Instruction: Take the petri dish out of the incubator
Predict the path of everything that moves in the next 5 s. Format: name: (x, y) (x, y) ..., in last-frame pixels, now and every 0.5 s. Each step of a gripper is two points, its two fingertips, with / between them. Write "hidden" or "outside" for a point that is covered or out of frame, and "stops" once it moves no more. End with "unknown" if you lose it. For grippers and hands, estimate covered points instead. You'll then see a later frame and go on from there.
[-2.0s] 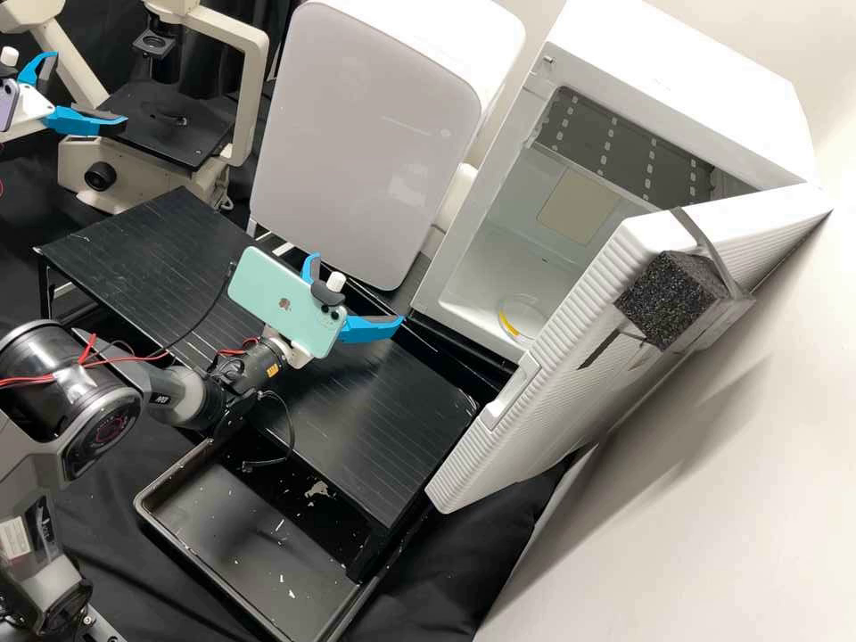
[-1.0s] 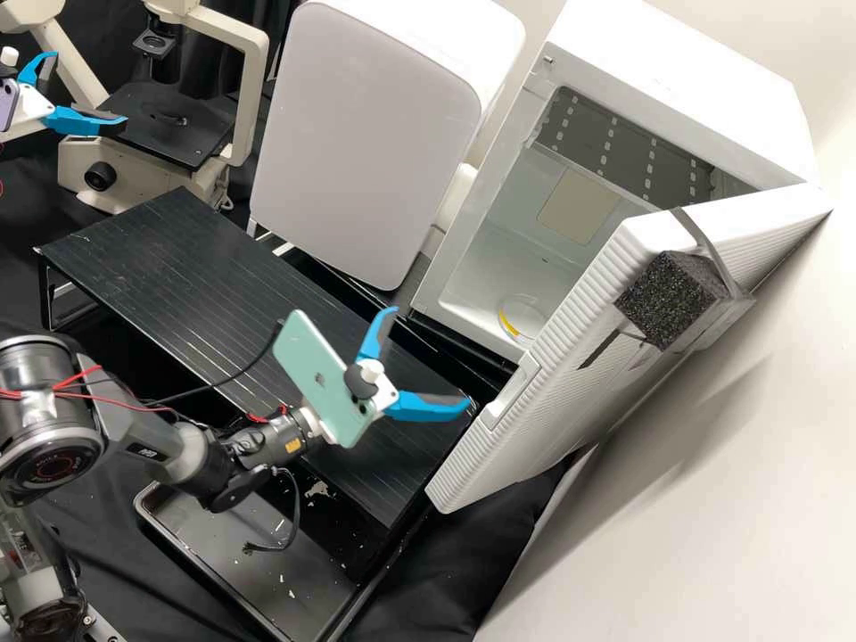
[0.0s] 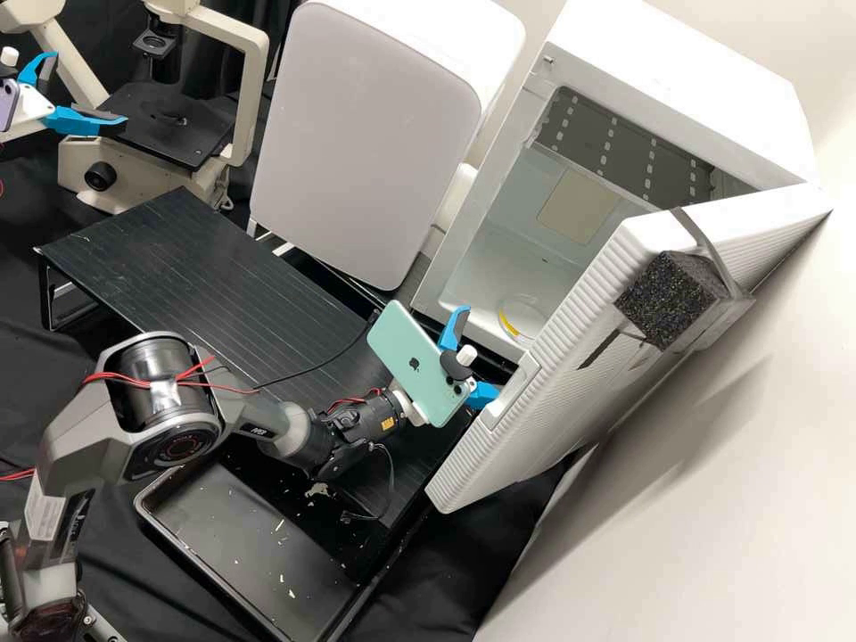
robot's right gripper: (535, 397)/(468, 309) (542, 377)/(473, 297) (555, 371)/(485, 295) (560, 367)/(490, 292) (552, 348)/(498, 295) (553, 348)/(500, 295) (552, 344)/(497, 293) (549, 341)/(493, 291) (549, 343)/(494, 292) (559, 352)/(502, 295) (561, 351)/(504, 294)

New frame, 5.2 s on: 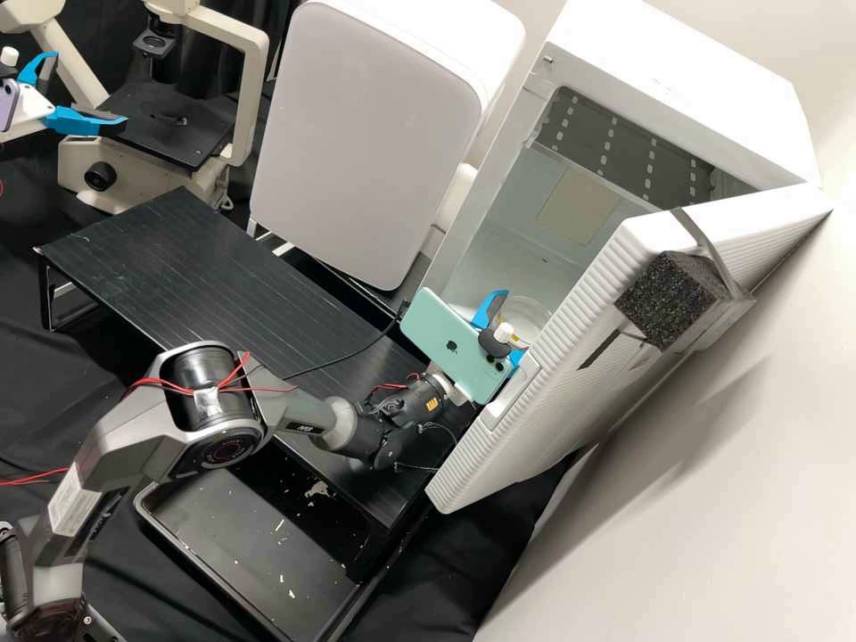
robot's right gripper: (561, 352)/(504, 294) (561, 351)/(504, 294) (554, 344)/(496, 290) (560, 357)/(484, 284) (560, 360)/(484, 289) (560, 360)/(484, 289) (558, 362)/(483, 289) (554, 362)/(480, 288) (548, 349)/(492, 296) stops

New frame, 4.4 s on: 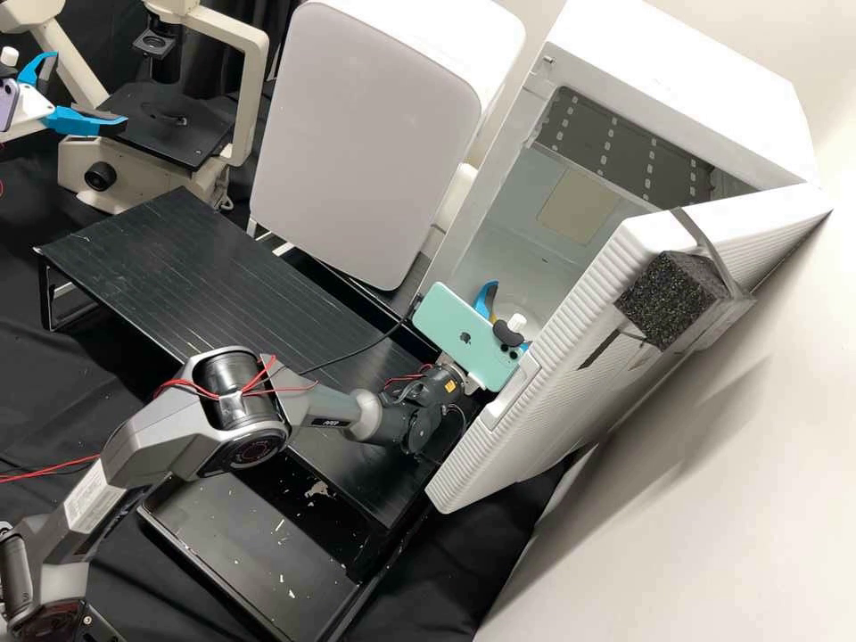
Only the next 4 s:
clear petri dish with yellow tape: (511, 322) (509, 323) (508, 325) (468, 327) (403, 329) (338, 332) (301, 334) (284, 336) (267, 338)
robot's right gripper: (550, 343)/(493, 292) (549, 345)/(493, 294) (548, 345)/(492, 294) (533, 356)/(475, 300) (471, 364)/(413, 303) (382, 345)/(313, 295) (327, 347)/(251, 308) (326, 354)/(221, 305) (328, 358)/(224, 308)

